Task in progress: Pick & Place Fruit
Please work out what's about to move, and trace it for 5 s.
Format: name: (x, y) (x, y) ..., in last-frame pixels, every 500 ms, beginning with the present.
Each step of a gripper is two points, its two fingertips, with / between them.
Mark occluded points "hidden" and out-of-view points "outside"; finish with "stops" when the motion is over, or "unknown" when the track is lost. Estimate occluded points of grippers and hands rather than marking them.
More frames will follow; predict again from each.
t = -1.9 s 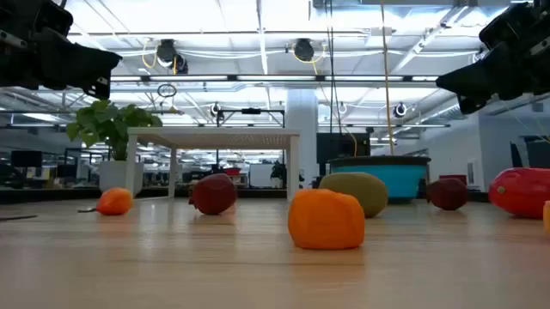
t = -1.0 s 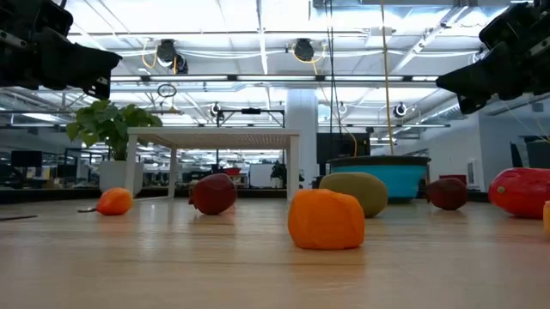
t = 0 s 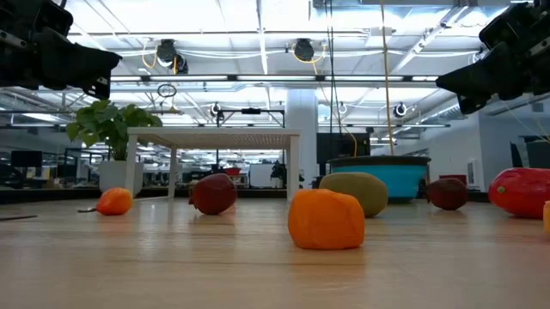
robot's right gripper: (438, 92)/(437, 92) (438, 92)/(437, 92) (438, 92)/(437, 92) (434, 65)/(434, 65) (433, 56)/(433, 57) (418, 47)/(418, 47) (406, 44)/(406, 44) (401, 90)/(401, 90) (409, 114)/(409, 114) (409, 127)/(409, 127) (409, 129)/(418, 131)

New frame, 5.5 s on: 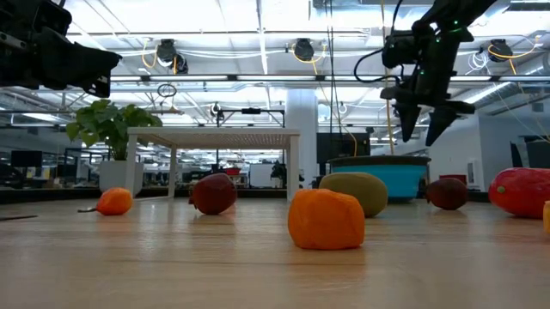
blue and gray colander: (379, 179) (380, 179) (380, 179) (381, 179) (374, 169) (364, 121) (337, 79) (299, 64) (286, 45) (290, 40) (287, 41)
robot's left gripper: (117, 60)/(115, 59) (117, 60)/(115, 59) (117, 60)/(115, 59) (117, 55)/(115, 53) (117, 51)/(115, 49) (117, 38)/(115, 35) (133, 39)/(132, 37) (154, 39)/(154, 38) (190, 32)/(191, 31) (216, 25)/(217, 24) (221, 32)/(232, 24)
robot's right gripper: (406, 142)/(427, 145) (409, 153)/(430, 154) (412, 173)/(433, 177) (417, 180)/(421, 181) (411, 168)/(411, 168) (397, 117)/(397, 117) (369, 80)/(370, 80) (324, 70)/(324, 70) (319, 47)/(319, 47) (327, 39)/(327, 39) (322, 38)/(322, 38)

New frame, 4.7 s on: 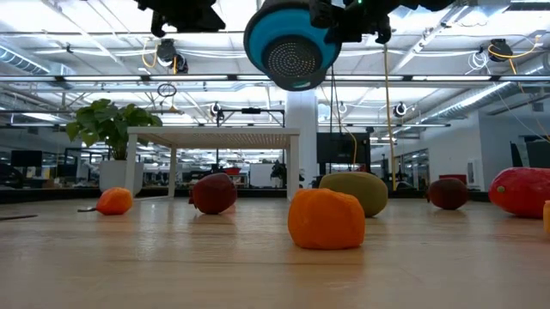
blue and gray colander: (292, 42) (285, 42) (279, 44) (275, 45) (274, 45) (269, 49) (257, 55) (245, 61) (230, 60) (215, 59) (205, 67)
robot's left gripper: (221, 27)/(226, 24) (223, 38)/(237, 28) (227, 43)/(242, 34) (231, 41)/(236, 38) (236, 43)/(236, 43) (233, 53)/(233, 53) (215, 61)/(215, 61) (208, 55)/(208, 55) (198, 52)/(198, 52) (178, 54)/(179, 53) (173, 65)/(174, 65)
robot's right gripper: (326, 39)/(326, 39) (318, 38)/(318, 38) (310, 39)/(310, 39) (310, 38)/(310, 38) (307, 36)/(308, 36) (303, 27)/(314, 29) (313, 23)/(326, 28) (338, 32)/(339, 33) (355, 35)/(355, 35) (363, 23)/(363, 23) (364, 21)/(364, 21)

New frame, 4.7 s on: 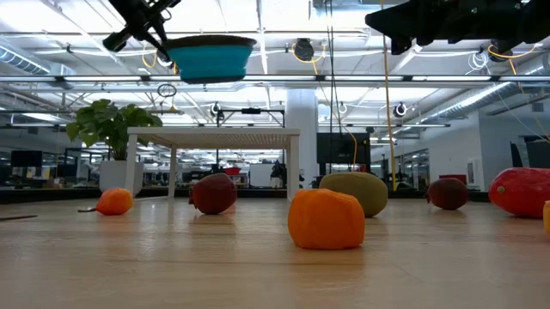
blue and gray colander: (209, 58) (202, 73) (196, 87) (198, 97) (199, 102) (196, 104) stops
robot's left gripper: (171, 56)/(172, 56) (173, 75)/(173, 75) (155, 85)/(156, 85) (157, 91)/(157, 90) (162, 97)/(162, 97) (158, 99)/(159, 99) (160, 100)/(161, 100) (151, 105)/(164, 100) (147, 93)/(165, 84) (143, 57)/(151, 51) (153, 34)/(153, 34)

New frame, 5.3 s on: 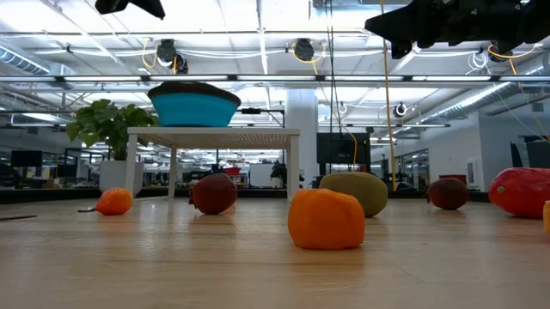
robot's left gripper: (164, 19)/(164, 19) outside (189, 4)/(189, 3) (155, 15)/(155, 15) (135, 27)/(134, 27) (130, 41)/(129, 41) (130, 43)/(129, 42) (128, 47)/(128, 47) stops
robot's right gripper: (364, 25)/(364, 25) (376, 22)/(376, 22) (384, 29)/(384, 29) (395, 29)/(395, 29) (454, 50)/(454, 50) (538, 77)/(538, 77) (544, 83)/(535, 86) outside/(508, 110) outside/(507, 150) outside/(509, 169) outside/(512, 189)

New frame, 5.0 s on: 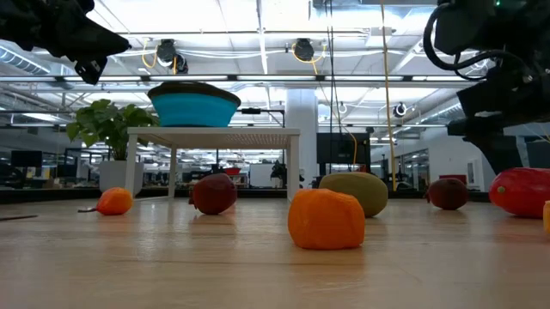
red and yellow mango: (529, 192) (527, 188) (524, 183) (451, 93) (392, 21) hidden hidden hidden hidden hidden (324, 11)
robot's right gripper: outside/(512, 189) outside/(513, 189) outside/(517, 180) (518, 88)/(486, 111) outside/(363, 17) outside outside outside outside outside (322, 31)/(319, 49)

